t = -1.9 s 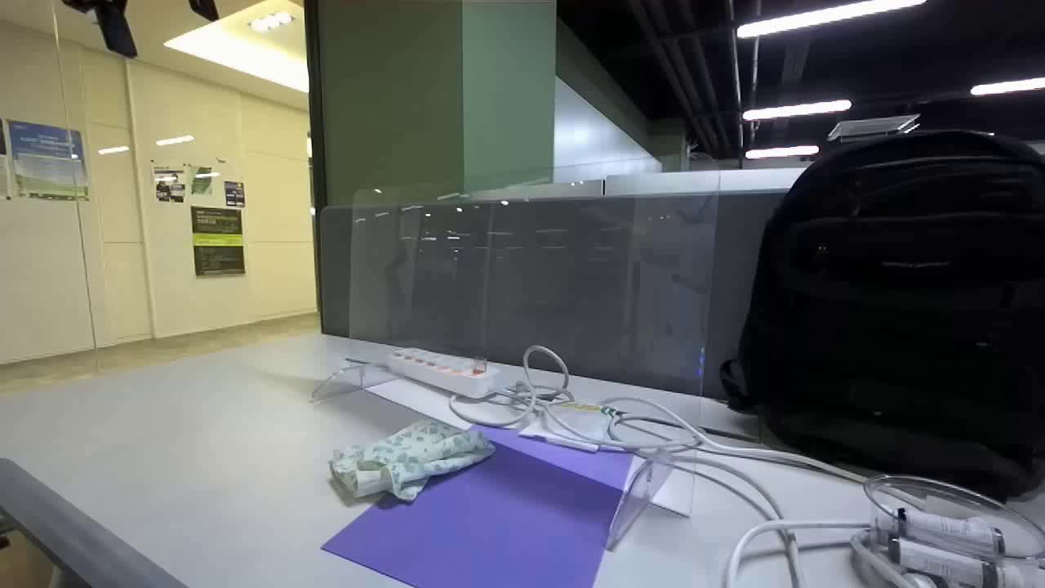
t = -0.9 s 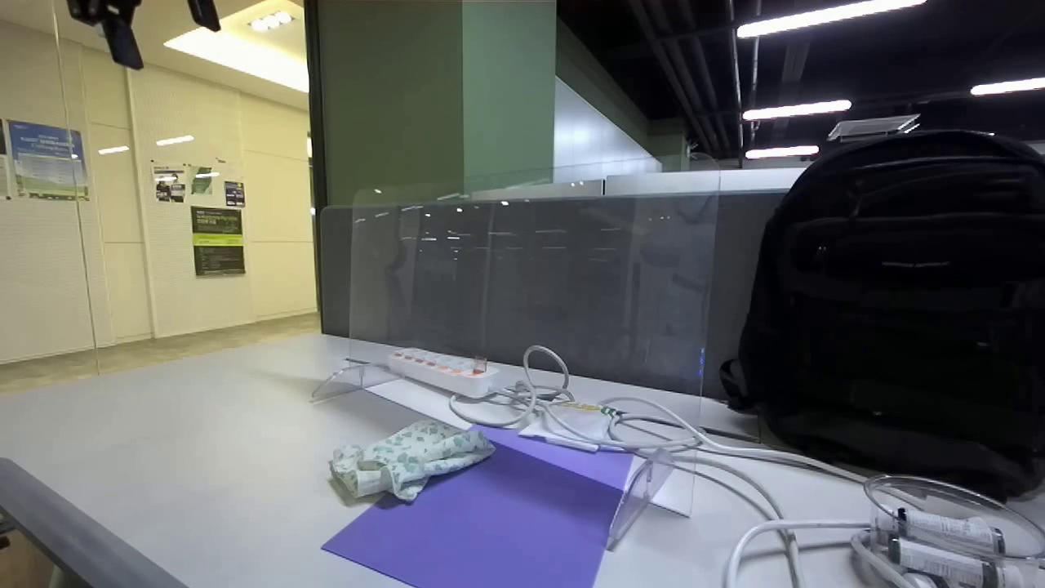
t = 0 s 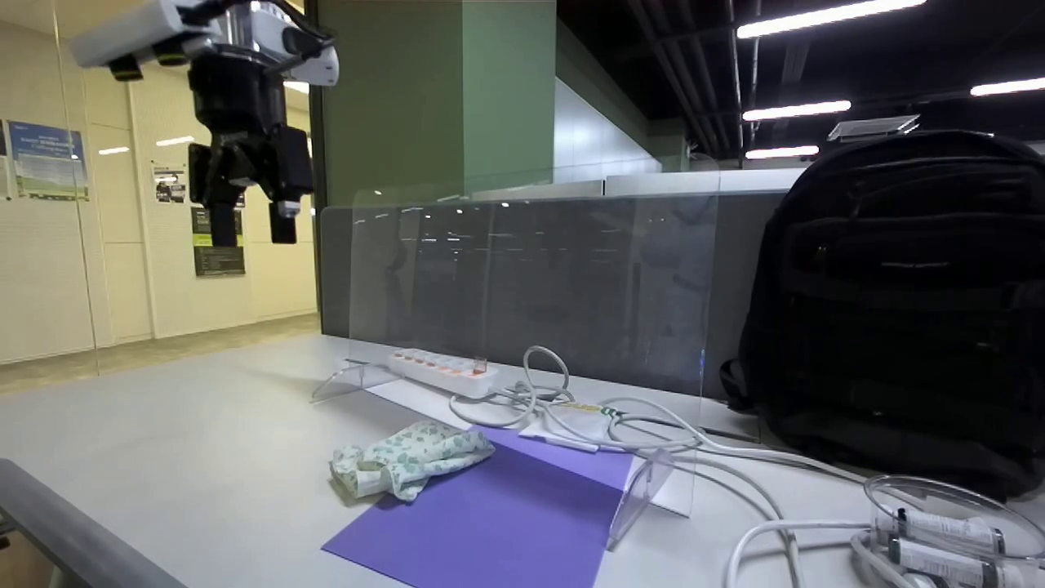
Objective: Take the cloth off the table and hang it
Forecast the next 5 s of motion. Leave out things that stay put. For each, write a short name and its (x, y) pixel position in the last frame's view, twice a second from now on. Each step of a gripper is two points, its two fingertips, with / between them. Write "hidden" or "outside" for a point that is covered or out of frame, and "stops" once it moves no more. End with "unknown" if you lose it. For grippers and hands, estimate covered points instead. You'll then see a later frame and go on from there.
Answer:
green floral patterned cloth: (410, 459) (410, 459) (410, 459) (410, 459) (410, 459) (410, 459) (410, 459) (410, 459) (410, 459) (411, 458) (419, 434)
gripper: (286, 243)/(230, 247) (319, 262)/(262, 266) (329, 281)/(283, 289) (333, 370)/(300, 368) (370, 422)/(337, 410) (398, 448)/(365, 432) (415, 449)/(380, 431) (399, 471)/(367, 448) (402, 492)/(381, 473) (400, 484)/(396, 480) (419, 440)/(418, 440)

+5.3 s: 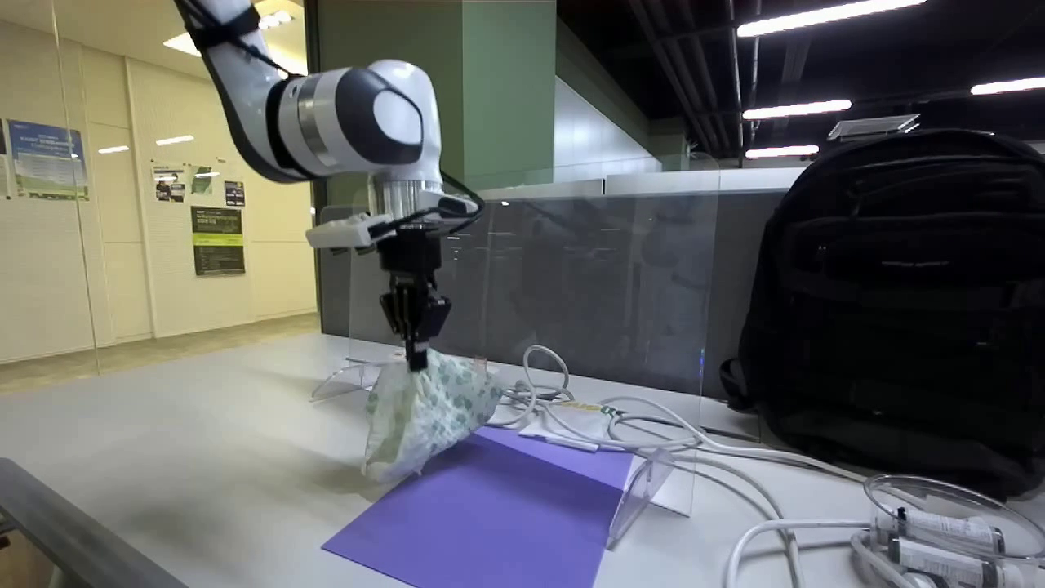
green floral patterned cloth: (426, 412) (423, 302) (429, 297) (437, 270) (438, 217) (449, 155) (460, 147) (469, 167) (461, 175) (450, 179) (436, 183)
gripper: (419, 370)/(418, 370) (421, 255)/(420, 255) (423, 255)/(421, 255) (431, 229)/(429, 229) (439, 176)/(438, 176) (455, 114)/(454, 114) (463, 99)/(462, 99) (472, 130)/(470, 130) (470, 149)/(469, 149) (440, 143)/(438, 143) (428, 153)/(426, 153)

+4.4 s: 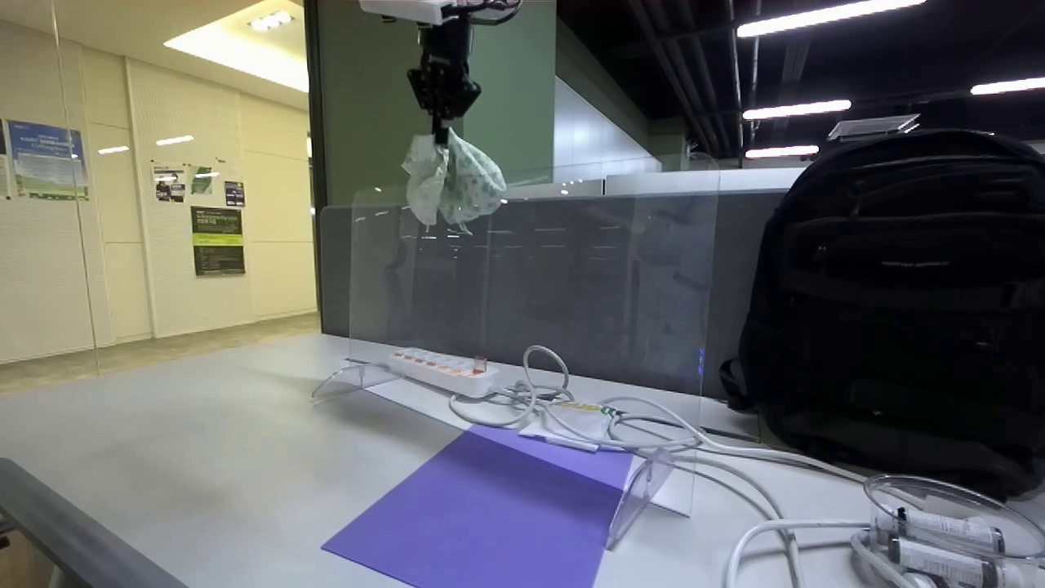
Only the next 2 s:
green floral patterned cloth: (452, 178) (439, 182) (425, 186) (432, 194) (433, 209)
gripper: (441, 144)/(440, 144) (436, 151)/(434, 151) (403, 154)/(401, 153) (424, 161)/(401, 147) (445, 156)/(401, 137)

